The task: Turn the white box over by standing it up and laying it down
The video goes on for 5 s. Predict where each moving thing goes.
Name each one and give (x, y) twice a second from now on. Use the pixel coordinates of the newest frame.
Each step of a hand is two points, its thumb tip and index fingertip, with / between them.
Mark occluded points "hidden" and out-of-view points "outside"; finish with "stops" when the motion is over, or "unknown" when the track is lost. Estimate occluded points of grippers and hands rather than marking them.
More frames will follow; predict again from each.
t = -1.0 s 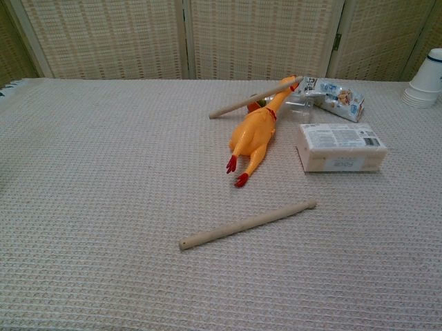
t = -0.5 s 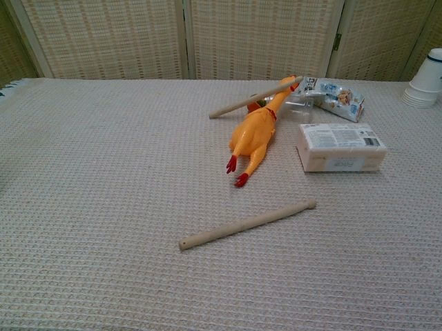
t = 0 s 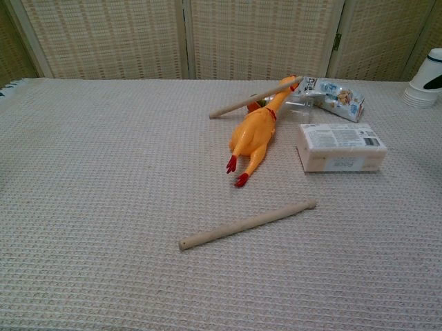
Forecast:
white tissue pack: (341, 147) (341, 147) (339, 142) (333, 129) (369, 102) (370, 127) (373, 139) (378, 137) stops
right robot hand: (441, 141)/(423, 87) (320, 163)/(288, 115) (327, 156)/(302, 111) (319, 135)/(306, 94) (371, 90)/(371, 61) (376, 111)/(379, 87) (384, 130)/(386, 99) (393, 142)/(388, 97) (419, 117)/(393, 54) (425, 124)/(384, 54) (410, 141)/(365, 87)

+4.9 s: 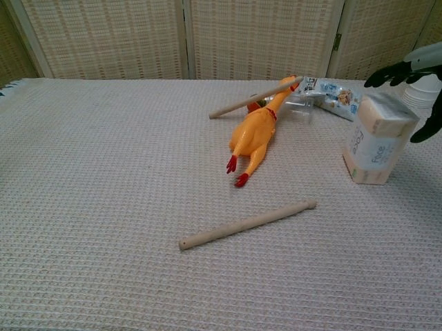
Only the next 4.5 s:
white tissue pack: (378, 138) (378, 138) (381, 136) (354, 95) (345, 94) (334, 131) (341, 148) (346, 151) stops
right robot hand: (412, 141)/(365, 85) (403, 144)/(363, 92) (393, 132)/(367, 94) (373, 93)/(367, 55) (372, 96)/(368, 64) (361, 138)/(351, 105) (369, 158)/(354, 124) (385, 170)/(357, 121) outside outside

